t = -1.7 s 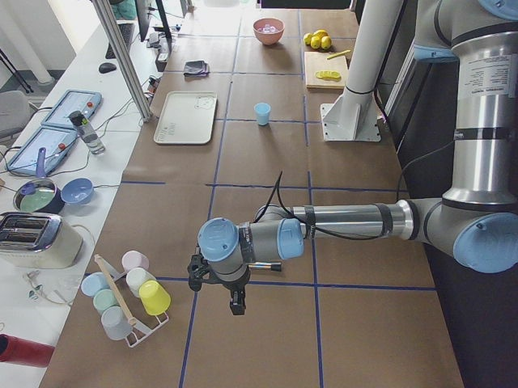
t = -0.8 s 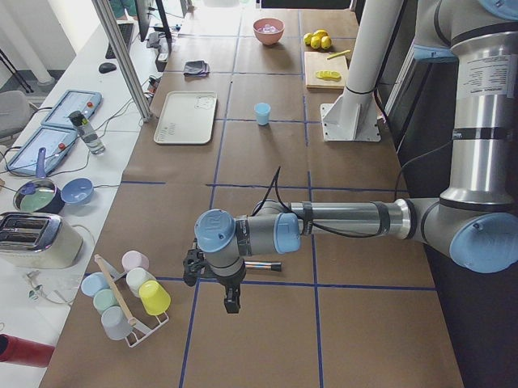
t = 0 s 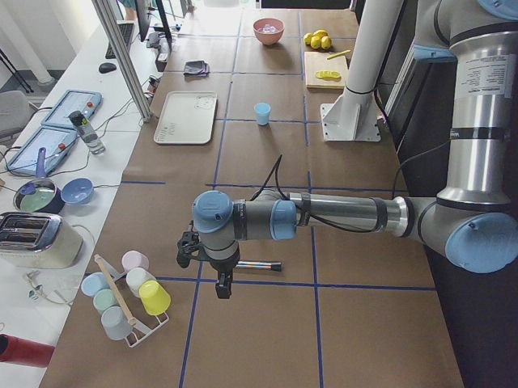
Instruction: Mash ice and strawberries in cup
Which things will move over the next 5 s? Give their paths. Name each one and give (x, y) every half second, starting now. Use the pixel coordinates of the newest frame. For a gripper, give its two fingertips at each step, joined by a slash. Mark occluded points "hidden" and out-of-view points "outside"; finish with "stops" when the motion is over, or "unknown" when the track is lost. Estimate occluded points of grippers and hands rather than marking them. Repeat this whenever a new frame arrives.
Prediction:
robot's left gripper: (228, 293)/(232, 263) (230, 285)/(236, 257) (231, 282)/(238, 255) (232, 279)/(241, 253) (233, 275)/(241, 250) (233, 274)/(241, 248) stops
robot's right gripper: (258, 2)/outside (258, 2)/outside (257, 4)/outside (259, 10)/(258, 4) (268, 17)/(266, 11) (274, 24)/(272, 19) (276, 28)/(273, 23) stops

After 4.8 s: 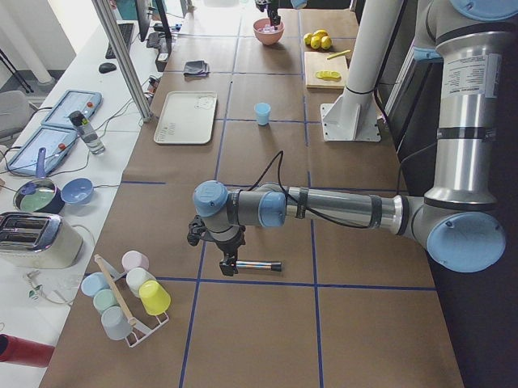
clear ice cube: (273, 30) (273, 30) (273, 30) (272, 27) (271, 19) (259, 27) (257, 51) (262, 83) (264, 103) stops
robot's right gripper: (276, 30)/(273, 26) (276, 31)/(272, 27) (275, 32)/(272, 28) (275, 31)/(273, 29) (272, 21)/(271, 20) (259, 21)/(258, 19) (257, 56)/(257, 54) (266, 89)/(266, 86) (266, 107)/(266, 104) stops

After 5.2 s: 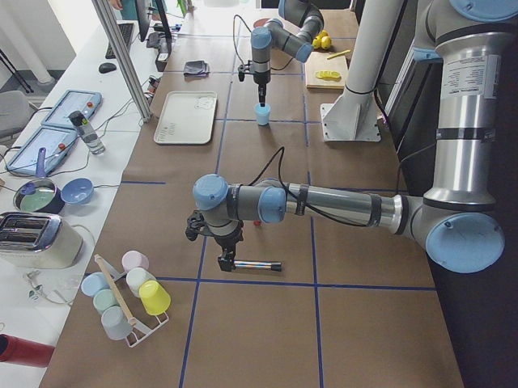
robot's right gripper: (263, 106)/(263, 102) (261, 104)/(262, 95) (253, 79)/(254, 69) (250, 45)/(249, 35) (254, 21)/(250, 13) (262, 16)/(256, 9) (265, 20)/(259, 14) (267, 25)/(262, 20) (266, 27)/(261, 22) (266, 30)/(262, 26) (267, 31)/(263, 27)

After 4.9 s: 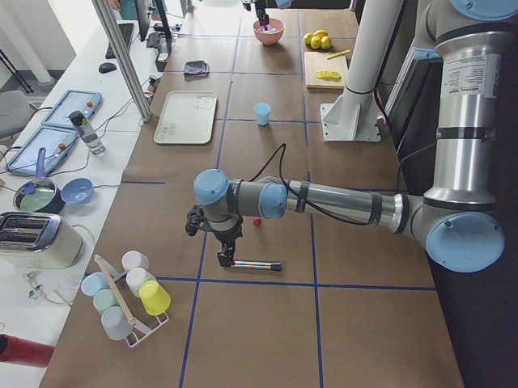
clear ice cube: (268, 31) (268, 31) (268, 31) (268, 31) (268, 31) (268, 30) (267, 29) (266, 28) (264, 37) (262, 47) (260, 59)
robot's right gripper: (267, 31)/(263, 27) (268, 32)/(264, 28) (268, 33)/(264, 29) (269, 33)/(265, 29) (269, 32)/(266, 29) (270, 32)/(266, 29) (269, 32)/(267, 30) (267, 29)/(266, 28) (265, 20)/(263, 18) (258, 33)/(257, 31) (260, 60)/(260, 58)

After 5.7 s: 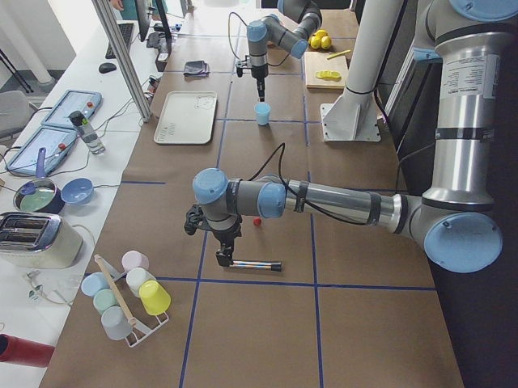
robot's right gripper: (263, 102)/(262, 99) (266, 107)/(266, 104) (266, 107)/(266, 102) (263, 105)/(263, 96) (260, 78)/(260, 69) (261, 44)/(258, 34) (265, 20)/(260, 11) (267, 17)/(260, 8) (270, 23)/(263, 14) (272, 24)/(266, 18) (272, 26)/(266, 20)

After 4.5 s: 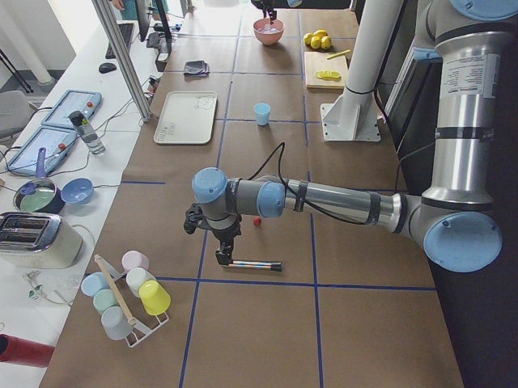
clear ice cube: (270, 29) (270, 29) (270, 29) (270, 29) (270, 29) (270, 29) (268, 28) (261, 26) (254, 24) (250, 29) (253, 57)
robot's right gripper: (272, 24)/(266, 18) (272, 26)/(266, 20) (272, 26)/(267, 22) (271, 28)/(267, 24) (271, 28)/(266, 24) (271, 28)/(267, 24) (270, 28)/(267, 25) (269, 26)/(267, 24) (263, 16)/(261, 14) (249, 30)/(248, 28) (253, 60)/(253, 58)

